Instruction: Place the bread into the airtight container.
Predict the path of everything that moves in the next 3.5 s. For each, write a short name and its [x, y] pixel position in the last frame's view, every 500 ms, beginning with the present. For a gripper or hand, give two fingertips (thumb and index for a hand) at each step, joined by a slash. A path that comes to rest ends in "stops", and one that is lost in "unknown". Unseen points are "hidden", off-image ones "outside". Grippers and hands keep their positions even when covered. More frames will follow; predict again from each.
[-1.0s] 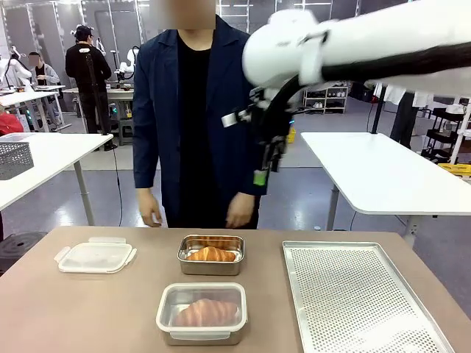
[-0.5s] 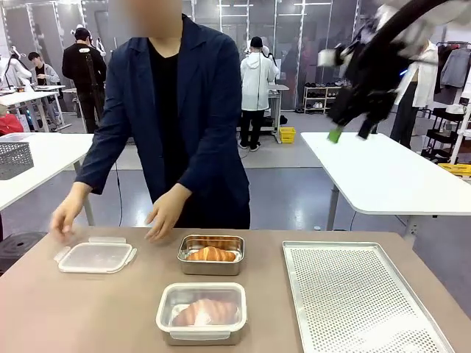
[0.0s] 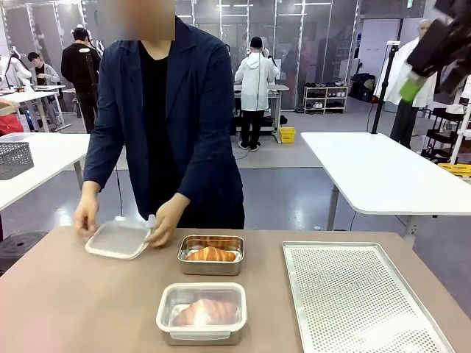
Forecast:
translucent plastic lid: [120, 238] [171, 225] [212, 221] [211, 247] stops
hand on the left: [92, 230]/[87, 235] [141, 222]/[137, 228] [180, 222]/[175, 228] [178, 246]/[172, 255] [181, 247]/[176, 264] [185, 248]/[180, 274] [184, 241]/[179, 267] [176, 224]/[171, 236]
hand on the right: [153, 228]/[146, 240] [203, 219]/[204, 227] [243, 219]/[249, 225] [241, 249]/[248, 258] [238, 252]/[241, 264] [235, 256]/[235, 271] [233, 257]/[232, 274] outside
robot's right gripper: [442, 94]/[403, 98] [470, 86]/[425, 88] [468, 83]/[424, 85] [470, 82]/[427, 85] outside outside outside outside

